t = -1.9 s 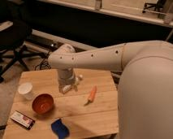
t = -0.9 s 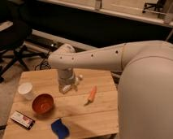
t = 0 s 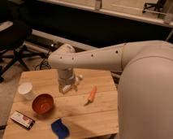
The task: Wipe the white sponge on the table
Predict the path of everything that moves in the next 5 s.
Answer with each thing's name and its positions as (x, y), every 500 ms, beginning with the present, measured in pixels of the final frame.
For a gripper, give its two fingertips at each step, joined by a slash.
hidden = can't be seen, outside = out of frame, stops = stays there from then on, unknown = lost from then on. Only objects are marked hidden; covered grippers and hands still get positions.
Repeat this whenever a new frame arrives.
robot's right gripper: (61, 91)/(77, 89) (59, 95)/(76, 91) (56, 116)/(73, 109) (58, 118)/(75, 111) (57, 119)/(74, 112) (49, 130)/(65, 121) (49, 124)/(64, 113) (49, 122)/(63, 112) (52, 128)/(67, 119) (48, 130)/(64, 120) (46, 132)/(62, 122)

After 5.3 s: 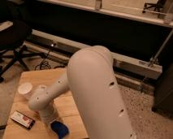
blue sponge: (59, 129) (60, 129) (60, 130) (60, 129) (61, 126) (63, 120) (65, 113) (71, 110) (75, 110) (79, 112) (83, 115)
robot's right gripper: (47, 130)/(62, 120) (48, 129)/(64, 119) (49, 130)/(64, 120) (50, 130)/(63, 121) (52, 127)/(64, 118) (52, 119)/(64, 111) (55, 113)/(66, 105) (63, 108)/(74, 102) (71, 107)/(82, 102) (76, 109)/(88, 104) (76, 112)/(88, 107)

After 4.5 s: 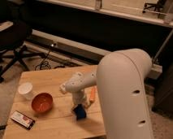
blue sponge: (79, 112) (83, 115) (86, 118) (85, 121) (81, 125) (76, 128) (70, 128) (63, 126) (62, 121) (64, 116) (68, 112)
robot's right gripper: (76, 109)/(88, 104) (76, 112)/(88, 107) (79, 116)/(91, 112) (78, 119)/(91, 116) (76, 121)/(89, 117) (69, 127)/(82, 121) (59, 128)/(72, 120) (54, 126)/(66, 117) (53, 120)/(65, 112) (54, 115)/(66, 108) (58, 109)/(69, 103)

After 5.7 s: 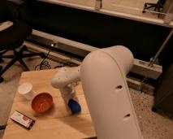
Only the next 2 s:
blue sponge: (74, 107) (81, 108) (85, 112) (89, 117) (92, 123)
robot's right gripper: (66, 105)/(78, 100) (73, 105)/(85, 101) (79, 108)/(90, 104) (81, 112)/(93, 109) (85, 118)/(98, 114)

